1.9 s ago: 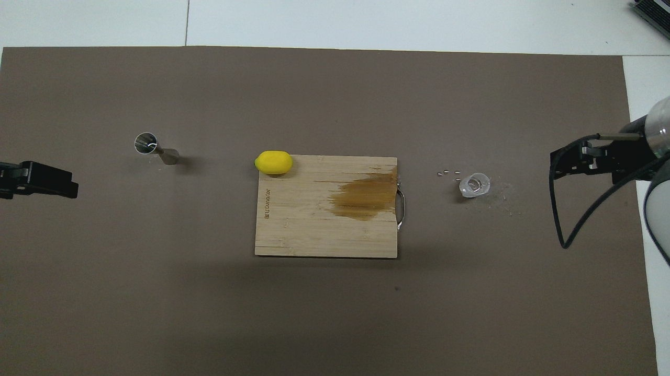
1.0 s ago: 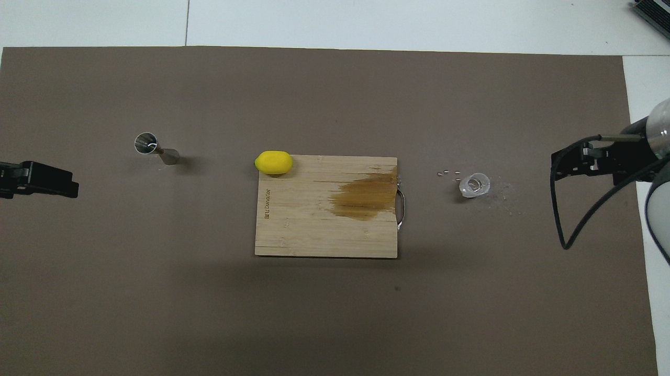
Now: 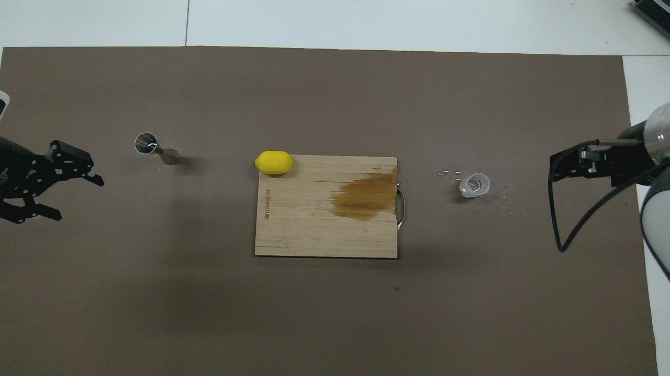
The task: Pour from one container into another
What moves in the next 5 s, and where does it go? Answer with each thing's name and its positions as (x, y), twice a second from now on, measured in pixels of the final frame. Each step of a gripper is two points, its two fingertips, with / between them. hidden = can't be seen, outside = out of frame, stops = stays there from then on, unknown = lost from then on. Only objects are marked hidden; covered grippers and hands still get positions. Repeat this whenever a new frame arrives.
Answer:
metal jigger: (156, 148) (156, 148) (156, 148) (156, 148) (156, 148) (156, 148) (156, 148) (157, 148) (173, 139) (222, 137) (304, 158)
robot's left gripper: (104, 170)/(73, 209) (95, 128)/(108, 171) (93, 136)/(121, 162) (123, 135)/(150, 160) (129, 137)/(155, 159) (131, 135)/(156, 155) (134, 134)/(157, 152) (141, 135)/(156, 147) (148, 125)/(163, 137) (228, 122)/(241, 139) (331, 158)/(345, 177)

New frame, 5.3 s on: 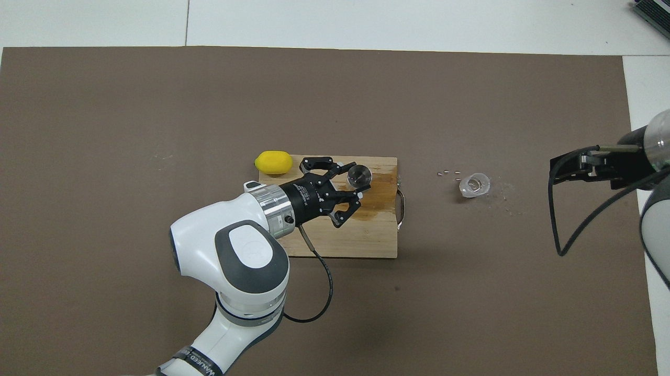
metal jigger: (359, 178) (369, 180) (371, 185) stops
small clear glass: (474, 186) (474, 186) (474, 186) (474, 186) (474, 186) (474, 186) (474, 186) (474, 186) (474, 183) (474, 175) (451, 166)
robot's left gripper: (354, 163)/(366, 182) (366, 167)/(378, 185) (367, 171)/(378, 189) (359, 163)/(381, 197) (341, 124)/(363, 167) (199, 54)/(213, 105) (128, 71)/(120, 115) (89, 124)/(48, 145) (91, 176)/(35, 178) (85, 180)/(28, 180) (73, 173)/(14, 174)
robot's right gripper: (611, 182)/(553, 177) (616, 176)/(560, 161) (583, 189)/(545, 154) (531, 186)/(513, 146) (506, 187)/(498, 149) (499, 194)/(492, 157) (492, 197)/(486, 161) (479, 206)/(473, 172) (468, 204)/(464, 175) (465, 187)/(464, 168) (433, 177)/(433, 157)

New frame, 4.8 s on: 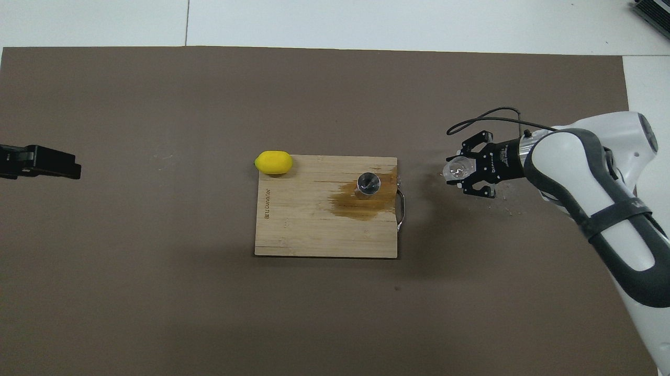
small clear glass: (459, 169) (443, 163) (407, 156) (392, 166) hidden hidden hidden hidden hidden (395, 171) (421, 163)
robot's right gripper: (448, 181)/(447, 161) (423, 173)/(422, 152) (403, 169)/(402, 147) (389, 177)/(384, 155) (392, 180)/(384, 159) (392, 181)/(384, 160) (391, 180)/(381, 160) (388, 183)/(377, 163) (392, 187)/(383, 166) (398, 185)/(392, 164) (424, 176)/(423, 155)

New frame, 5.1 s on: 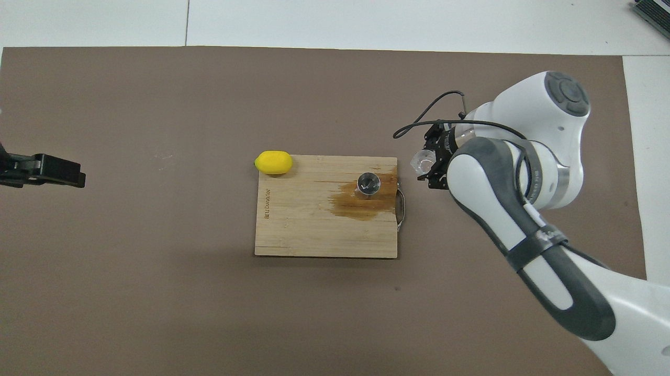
small clear glass: (424, 162) (503, 166) (505, 180) (497, 188) (490, 193) stops
robot's right gripper: (430, 175)/(429, 154) (489, 179)/(490, 159) (494, 191)/(494, 171) (482, 199)/(481, 180) (489, 213)/(484, 177) (520, 212)/(512, 176) (536, 199)/(515, 164) (508, 194)/(474, 172) (540, 176)/(496, 165) (612, 171)/(554, 164) (627, 179)/(569, 176)

